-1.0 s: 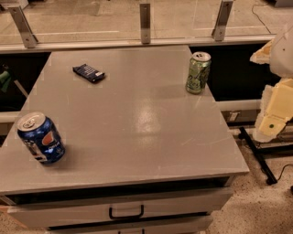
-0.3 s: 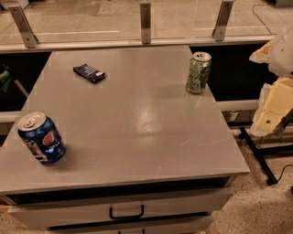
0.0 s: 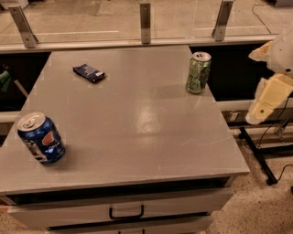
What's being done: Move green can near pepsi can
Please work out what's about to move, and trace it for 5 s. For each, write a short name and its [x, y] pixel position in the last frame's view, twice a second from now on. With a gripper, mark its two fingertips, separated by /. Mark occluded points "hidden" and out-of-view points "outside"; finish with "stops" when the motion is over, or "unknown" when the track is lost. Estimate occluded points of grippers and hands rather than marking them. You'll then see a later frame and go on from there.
green soda can: [198, 73] [198, 73] [198, 73] [198, 73] [193, 75] [186, 73] [185, 68] [175, 70] [148, 77] [131, 81] [111, 89]
robot gripper: [250, 120]/[250, 56] [238, 108]/[244, 56] [223, 99]/[231, 58] [207, 93]/[216, 59] [190, 88]/[197, 65] [177, 80]/[184, 64] [176, 74]/[182, 59] [166, 76]/[171, 61] [141, 83]/[144, 67] [124, 88]/[126, 71] [104, 97]/[106, 78]

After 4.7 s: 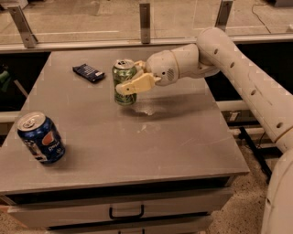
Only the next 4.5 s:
green soda can: [125, 82] [104, 92] [82, 102] [67, 110] [64, 117] [65, 120] [67, 122] stops
robot gripper: [118, 90]/[120, 72] [97, 101]/[99, 81] [77, 112]/[77, 90] [62, 122]/[61, 98] [60, 128]/[56, 104] [64, 133]/[55, 105] [82, 130]/[60, 95] [108, 114]/[74, 70] [142, 62]/[111, 28] [167, 21]/[137, 0]

